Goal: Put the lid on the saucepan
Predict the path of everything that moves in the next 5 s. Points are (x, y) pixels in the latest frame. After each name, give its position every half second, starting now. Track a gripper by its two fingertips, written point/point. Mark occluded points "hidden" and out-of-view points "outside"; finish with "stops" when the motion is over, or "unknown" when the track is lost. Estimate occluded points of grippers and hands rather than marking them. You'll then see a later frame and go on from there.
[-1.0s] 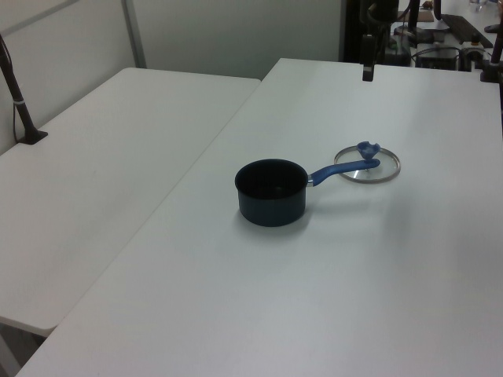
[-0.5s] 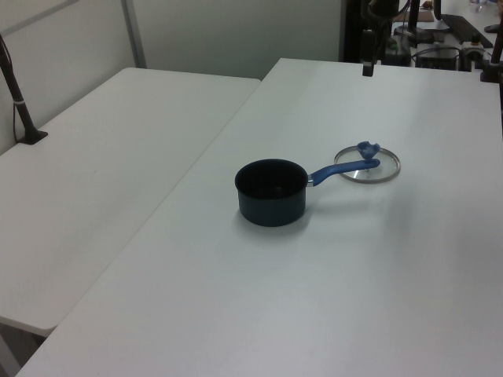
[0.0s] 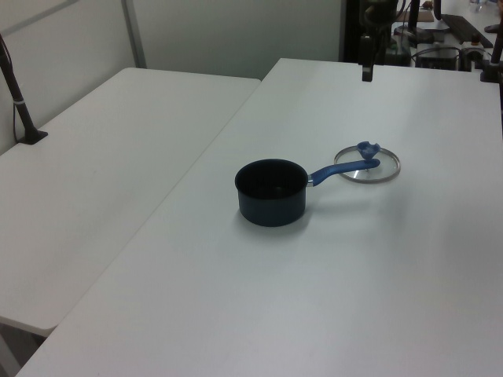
glass lid with blue knob: (367, 163) (367, 163) (367, 163) (368, 162) (363, 145) (350, 119) (319, 138) (297, 158) (282, 163) (272, 171) (271, 177)
gripper: (379, 67)/(367, 82) (378, 98)/(365, 114) (375, 136)/(364, 152) (373, 145)/(364, 159) (368, 140)/(361, 151) (357, 94)/(347, 104) (324, 122)/(311, 133) (305, 140)/(290, 151) (291, 146)/(273, 155) (282, 155)/(264, 164) (281, 161)/(263, 170)

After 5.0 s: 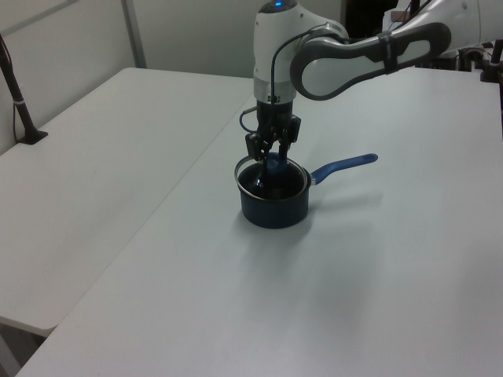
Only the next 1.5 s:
glass lid with blue knob: (271, 177) (281, 180) stops
gripper: (281, 161)/(263, 170) (288, 165)/(270, 176) (296, 169)/(273, 183) (295, 151)/(270, 168)

